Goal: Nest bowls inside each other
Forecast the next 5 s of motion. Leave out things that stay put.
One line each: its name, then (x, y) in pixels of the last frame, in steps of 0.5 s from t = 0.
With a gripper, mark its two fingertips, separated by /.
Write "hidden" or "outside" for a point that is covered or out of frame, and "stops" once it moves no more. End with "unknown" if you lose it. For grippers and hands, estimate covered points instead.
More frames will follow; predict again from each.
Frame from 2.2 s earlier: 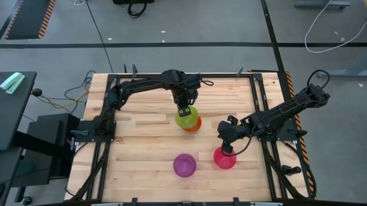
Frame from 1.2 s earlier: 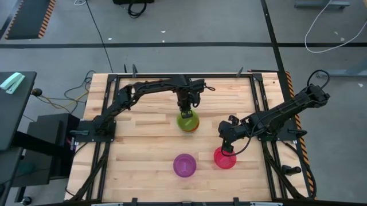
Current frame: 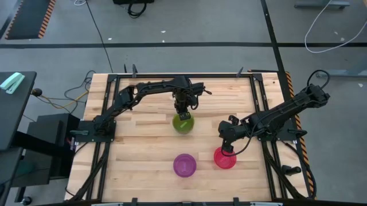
pink bowl: (225, 157) (225, 157) (225, 157) (225, 157) (225, 157) (225, 157) (225, 157) (225, 157) (225, 157) (224, 153) (219, 146)
robot's left gripper: (181, 115)/(181, 115) (182, 113)/(182, 114) (184, 110)/(185, 112) (181, 116)/(182, 119) (178, 134)/(178, 137) (163, 135)/(163, 138) (155, 135)/(155, 138) (151, 132)/(151, 135) stops
robot's right gripper: (220, 137)/(220, 136) (220, 137)/(220, 136) (220, 137)/(220, 136) (224, 142)/(225, 140) (228, 147)/(229, 144) (231, 147)/(232, 145) (230, 148)/(232, 146) (232, 151)/(233, 149) (231, 152)/(233, 150) (229, 147)/(229, 147) (224, 138)/(224, 138)

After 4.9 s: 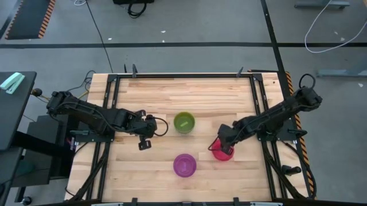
pink bowl: (222, 149) (211, 135) (196, 115) (187, 115) (187, 119) (189, 122) stops
robot's left gripper: (151, 131)/(152, 133) (152, 130)/(152, 131) (151, 130)/(152, 131) (149, 127)/(150, 129) (149, 127)/(149, 129) (149, 127)/(149, 129) (149, 127)/(149, 128) (149, 126)/(149, 127) (149, 124)/(149, 125) (145, 118)/(146, 118) (143, 111)/(143, 112)
robot's right gripper: (226, 141)/(226, 141) (214, 126)/(214, 126) (200, 106)/(200, 106) (190, 107)/(190, 107) (189, 113)/(189, 113) (192, 114)/(192, 114) (192, 115)/(193, 113) (193, 117)/(194, 114) (194, 140)/(194, 137) (192, 154)/(192, 150) (193, 157)/(193, 154)

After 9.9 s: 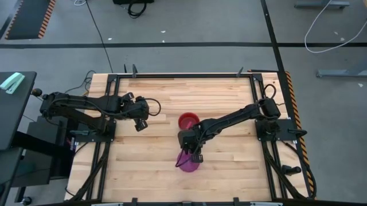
purple bowl: (189, 161) (189, 160) (190, 159) (190, 157) (192, 155) (190, 150) (185, 132) (186, 116) (190, 121) (190, 124) (189, 124)
robot's right gripper: (192, 154)/(191, 150) (191, 153)/(191, 150) (192, 149)/(192, 146) (192, 150)/(191, 148) (193, 148)/(192, 148) (189, 141)/(189, 141) (181, 121)/(181, 121) (187, 105)/(187, 105) (189, 112)/(189, 112) (190, 115)/(190, 115) (188, 115)/(188, 112)

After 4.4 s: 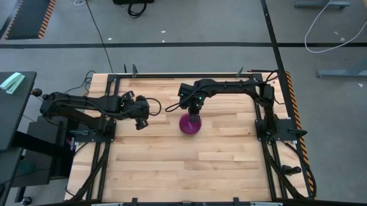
robot's left gripper: (143, 108)/(144, 109) (144, 108)/(144, 108) (144, 108)/(144, 108) (148, 106)/(149, 106) (149, 106)/(149, 106) (162, 114)/(162, 115) (170, 122)/(170, 123) (152, 109)/(152, 110) (138, 111)/(138, 112) (138, 113)/(138, 114) (136, 115)/(136, 116)
robot's right gripper: (191, 115)/(191, 115) (188, 115)/(188, 113) (189, 112)/(189, 109) (195, 103)/(194, 99) (212, 114)/(211, 110) (221, 133)/(219, 129) (240, 141)/(237, 137) (242, 140)/(239, 136) (245, 139)/(242, 135) (253, 138)/(250, 134) (255, 139)/(252, 136)

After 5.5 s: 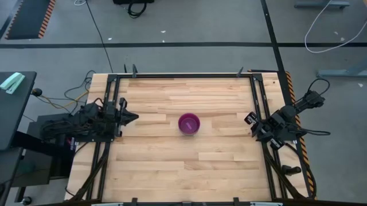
robot's left gripper: (139, 116)/(139, 117) (140, 116)/(140, 118) (143, 119)/(143, 120) (144, 119)/(144, 120) (147, 119)/(147, 120) (146, 116)/(146, 117) (146, 112)/(146, 113) (145, 109)/(145, 110) stops
robot's right gripper: (255, 141)/(252, 137) (259, 141)/(255, 137) (249, 147)/(246, 144) (239, 149)/(237, 146) (235, 147)/(233, 144) stops

